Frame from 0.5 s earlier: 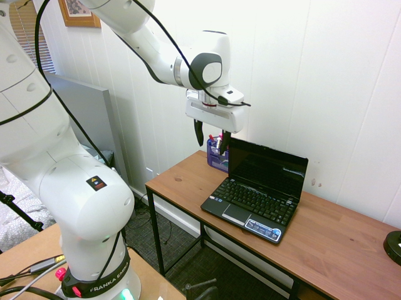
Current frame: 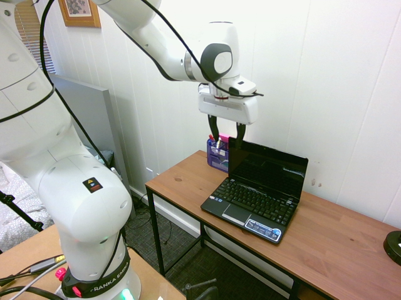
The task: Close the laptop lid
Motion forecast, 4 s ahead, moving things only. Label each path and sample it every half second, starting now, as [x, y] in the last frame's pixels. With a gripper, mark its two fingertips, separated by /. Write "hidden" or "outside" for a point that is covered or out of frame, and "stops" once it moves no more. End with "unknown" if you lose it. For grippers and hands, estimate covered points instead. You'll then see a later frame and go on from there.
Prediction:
black laptop: [258, 191] [258, 191] [258, 191] [258, 191] [258, 191] [255, 193] [253, 198] [251, 205] [250, 209]
gripper: [238, 147]/[219, 140] [267, 134]/[248, 128] [277, 137]/[263, 131] [274, 142]/[268, 139] [269, 151]/[269, 151] [263, 157]/[263, 157] [254, 175]/[254, 175] [245, 188]/[245, 188] [240, 202]/[240, 202]

